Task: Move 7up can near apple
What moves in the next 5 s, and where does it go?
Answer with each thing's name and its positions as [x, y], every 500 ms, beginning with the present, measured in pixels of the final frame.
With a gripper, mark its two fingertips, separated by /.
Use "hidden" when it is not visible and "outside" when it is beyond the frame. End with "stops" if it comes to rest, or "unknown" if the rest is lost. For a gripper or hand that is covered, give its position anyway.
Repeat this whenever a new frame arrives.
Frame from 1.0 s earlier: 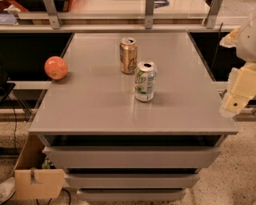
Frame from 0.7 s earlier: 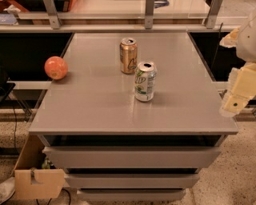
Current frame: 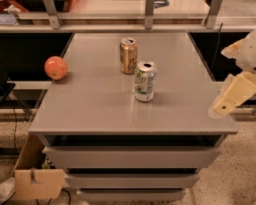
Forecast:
white and green 7up can: [145, 82] [145, 82] [145, 82] [145, 82] [145, 82] [145, 82] [145, 82] [145, 82] [140, 83] [140, 76] [139, 69]
robot gripper: [213, 114]/[222, 52] [193, 107]/[212, 56] [190, 100]/[214, 49] [178, 103]/[198, 55] [167, 106]/[184, 60] [157, 107]/[171, 63] [148, 106]/[161, 64] [136, 100]/[149, 64] [128, 90]/[139, 66] [127, 82]/[139, 59] [127, 74]/[138, 51]

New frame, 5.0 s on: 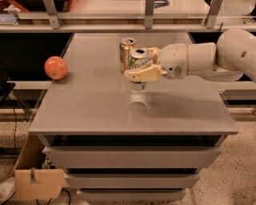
white and green 7up can: [139, 69] [128, 68] [117, 67] [103, 65] [91, 65] [81, 67] [77, 68] [75, 68] stops
robot gripper: [127, 74]/[138, 51] [117, 73]/[128, 51] [106, 73]/[119, 50] [92, 71]/[104, 49] [80, 70]/[92, 49] [69, 71]/[81, 51] [64, 71]/[77, 52] [63, 71]/[75, 52] [64, 71]/[76, 53] [65, 75]/[77, 52] [70, 84]/[78, 50]

